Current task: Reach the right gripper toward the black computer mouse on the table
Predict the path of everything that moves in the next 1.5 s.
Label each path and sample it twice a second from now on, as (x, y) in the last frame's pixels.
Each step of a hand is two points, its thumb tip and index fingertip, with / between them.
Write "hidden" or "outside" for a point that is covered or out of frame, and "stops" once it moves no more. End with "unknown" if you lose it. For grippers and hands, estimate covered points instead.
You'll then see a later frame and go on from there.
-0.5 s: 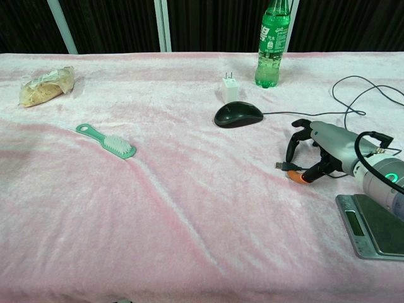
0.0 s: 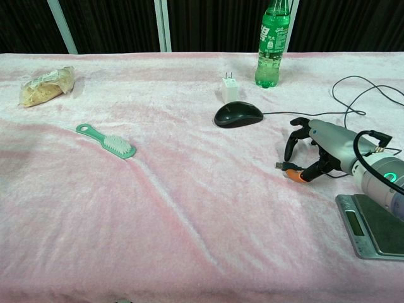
black USB plug on mouse cable: (288, 167) (288, 167) (288, 167) (287, 143)
five-fingered robot hand: (288, 172)/(287, 159) (288, 172)/(288, 160) (289, 172)/(290, 162) (288, 148)/(288, 138)

